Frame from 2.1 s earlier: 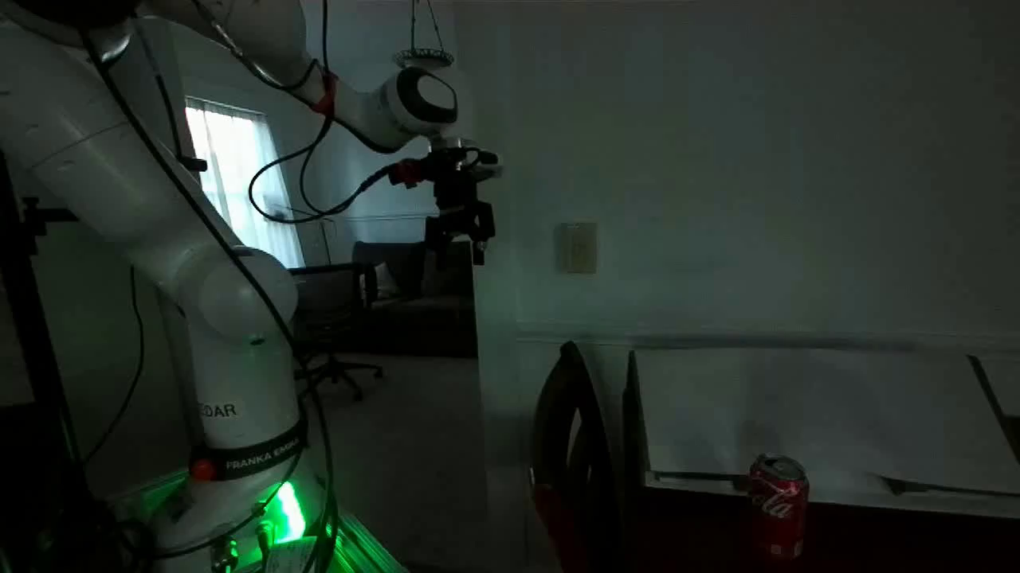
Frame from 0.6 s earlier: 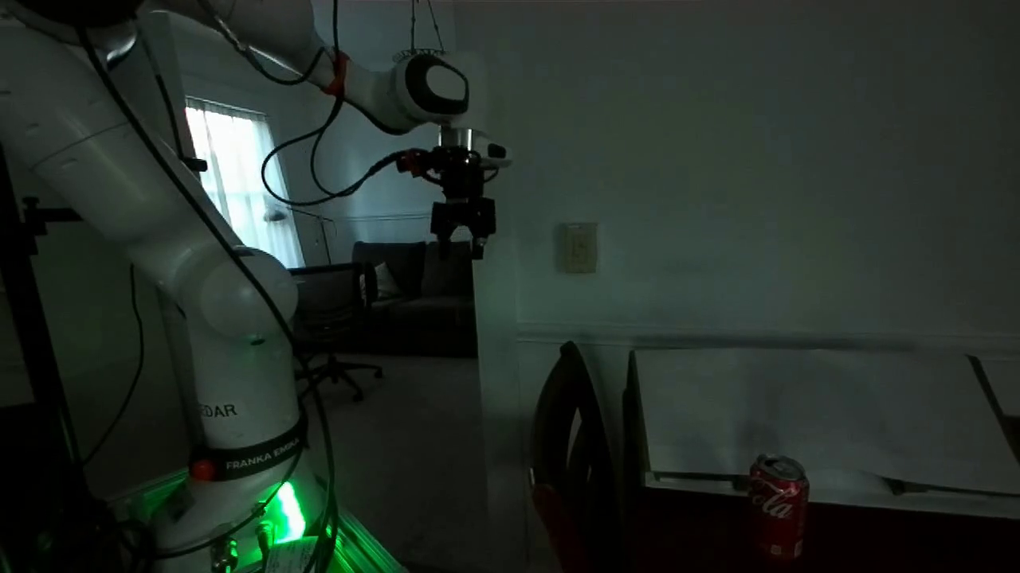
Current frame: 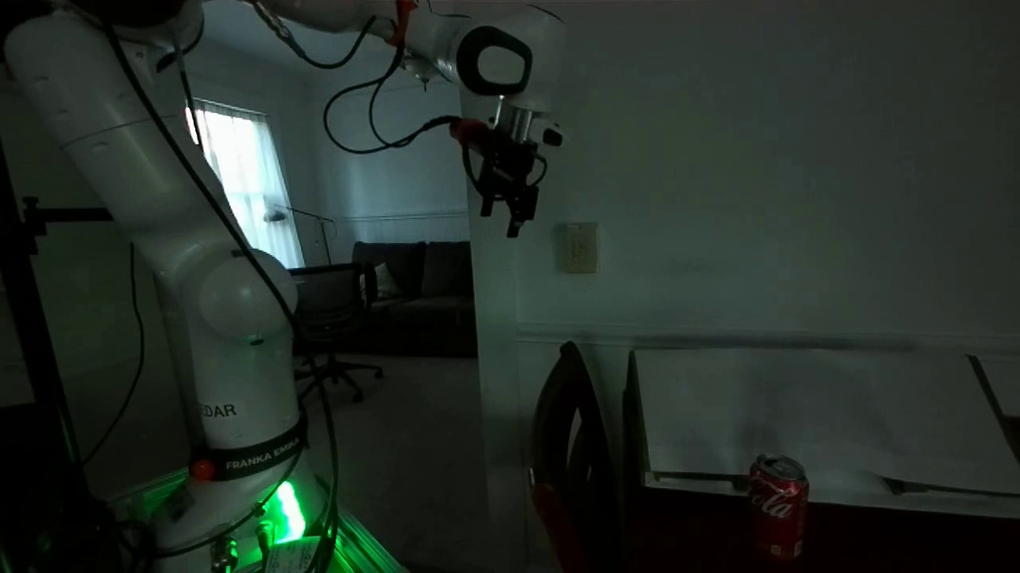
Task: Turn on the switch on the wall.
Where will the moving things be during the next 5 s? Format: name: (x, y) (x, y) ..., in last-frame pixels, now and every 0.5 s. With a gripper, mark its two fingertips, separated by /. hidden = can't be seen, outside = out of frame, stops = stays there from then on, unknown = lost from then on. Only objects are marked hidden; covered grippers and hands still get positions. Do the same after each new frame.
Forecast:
gripper: (512, 237)/(488, 218) (546, 234)/(528, 204) (558, 236)/(542, 205) (561, 233)/(551, 200) (580, 239)/(578, 223) (582, 240)/(582, 240) (582, 239)/(582, 238) (584, 243)/(584, 242) (586, 245)/(586, 244) (588, 252)/(588, 251) (595, 280)/(595, 279)

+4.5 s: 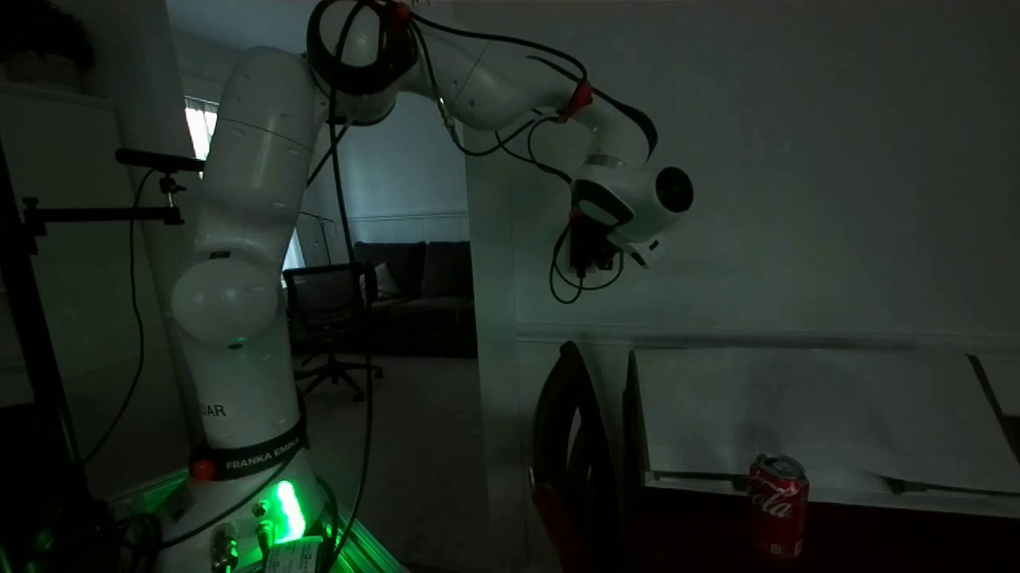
gripper: (589, 254)/(589, 253) (595, 280)/(595, 279) (595, 266)/(595, 264) (592, 250)/(592, 249) (584, 250)/(584, 249) (578, 247)/(578, 246) (578, 246)/(578, 245) (579, 251)/(579, 250) (580, 253)/(580, 252) (601, 238)/(601, 236) (610, 218)/(601, 202)

